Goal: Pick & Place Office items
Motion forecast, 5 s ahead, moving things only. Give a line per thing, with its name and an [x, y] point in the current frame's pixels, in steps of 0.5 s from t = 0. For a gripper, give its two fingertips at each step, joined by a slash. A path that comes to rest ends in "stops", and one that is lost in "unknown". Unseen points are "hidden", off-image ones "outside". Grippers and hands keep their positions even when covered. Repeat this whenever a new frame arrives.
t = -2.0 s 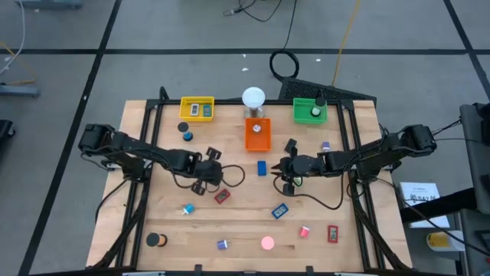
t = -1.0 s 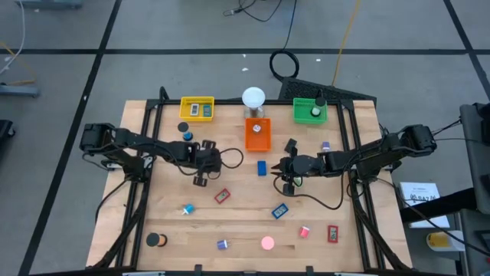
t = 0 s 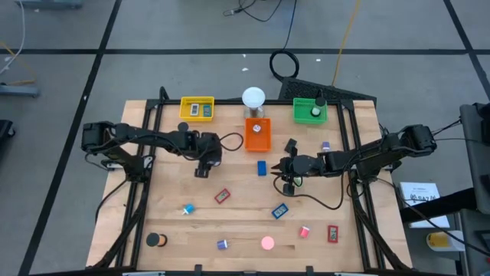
purple bottle with white cap: [216, 163] hidden hidden hidden hidden [234, 180] [234, 180] hidden hidden hidden hidden
robot's left gripper: [216, 153]/[214, 164] [217, 156]/[215, 164] [217, 155]/[216, 163] [216, 157]/[215, 166] [220, 166]/[219, 171] [234, 178]/[232, 183] [235, 179]/[232, 184] [235, 179]/[233, 184] [232, 172]/[228, 180] [227, 160]/[226, 166] [224, 156]/[224, 161]
robot's right gripper: [270, 172]/[271, 169] [270, 172]/[270, 168] [270, 172]/[270, 168] [270, 172]/[270, 169] [268, 172]/[269, 168] [251, 187]/[251, 175] [237, 186]/[235, 175] [233, 184]/[232, 177] [237, 179]/[236, 173] [257, 141]/[259, 135] [262, 132]/[265, 126]

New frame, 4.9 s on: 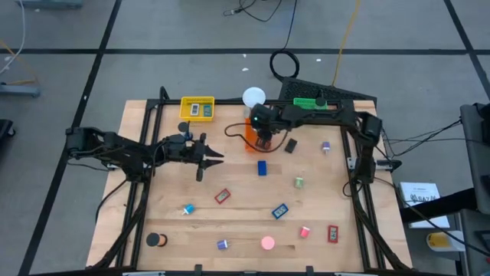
robot's left gripper: [224, 157]/[224, 161] [224, 154]/[224, 159] [224, 154]/[224, 159] [224, 155]/[224, 159] [224, 156]/[224, 160] [224, 153]/[224, 157] [224, 155]/[224, 160] [222, 171]/[222, 175] [218, 188]/[219, 192] [213, 196]/[213, 197] [217, 186]/[220, 196]
robot's right gripper: [261, 132]/[263, 126] [261, 132]/[263, 126] [260, 130]/[263, 123] [261, 126]/[263, 118] [261, 132]/[261, 132] [264, 128]/[264, 128] [260, 131]/[260, 131] [263, 148]/[263, 148] [267, 145]/[267, 145] stops

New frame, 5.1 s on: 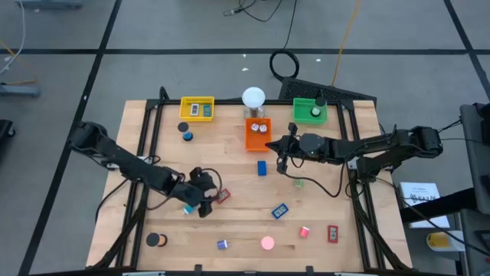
small red box: [222, 196] [222, 196] hidden hidden hidden hidden hidden hidden [208, 112] [208, 111] hidden
robot's left gripper: [218, 188]/[220, 198] [223, 187]/[227, 199] [221, 188]/[225, 200] [218, 182]/[219, 188] [204, 138]/[208, 144] [200, 105]/[205, 108] [202, 101]/[208, 103] [205, 106]/[211, 108] [205, 107]/[213, 109] [204, 99]/[211, 102] [221, 116]/[221, 118]

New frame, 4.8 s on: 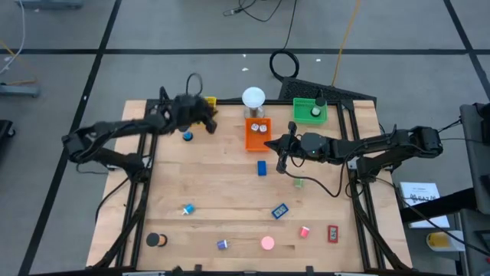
robot's left gripper: [215, 108]/[218, 110] [225, 133]/[225, 134] [223, 153]/[223, 154] [223, 159]/[223, 160] stops
robot's right gripper: [264, 142]/[264, 142] [264, 142]/[264, 142] [262, 141]/[262, 141] [270, 153]/[270, 153] [279, 167]/[280, 167] [290, 187]/[293, 179] [311, 180]/[319, 172] [323, 155]/[333, 150] [322, 148]/[332, 144] [320, 148]/[326, 146] [309, 150]/[314, 147]

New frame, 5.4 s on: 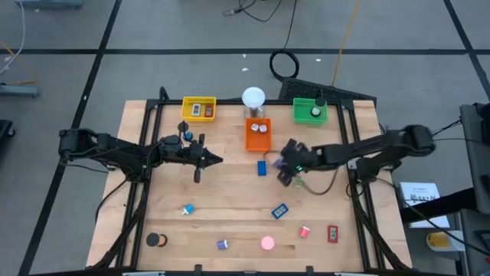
purple bottle with white cap: [278, 164] hidden hidden hidden hidden [253, 188] [253, 188] [253, 188] hidden hidden hidden
robot's right gripper: [276, 167]/[279, 162] [254, 190]/[254, 183] [256, 193]/[257, 184] [260, 193]/[261, 185] [258, 191]/[259, 187] [258, 188]/[258, 187] [262, 185]/[262, 185] [258, 191]/[258, 185] [255, 196]/[248, 187] [257, 197]/[249, 189] [255, 196]/[251, 189]

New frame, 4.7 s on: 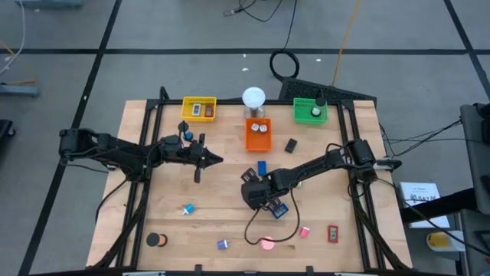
robot's right gripper: [255, 195]/[250, 188] [251, 198]/[247, 188] [253, 202]/[248, 193] [254, 200]/[251, 193] [256, 194]/[258, 183] [256, 197]/[259, 187] [257, 196]/[260, 187] [258, 195]/[260, 189] [241, 193]/[241, 187] [233, 183]/[233, 177] [228, 184]/[228, 178]

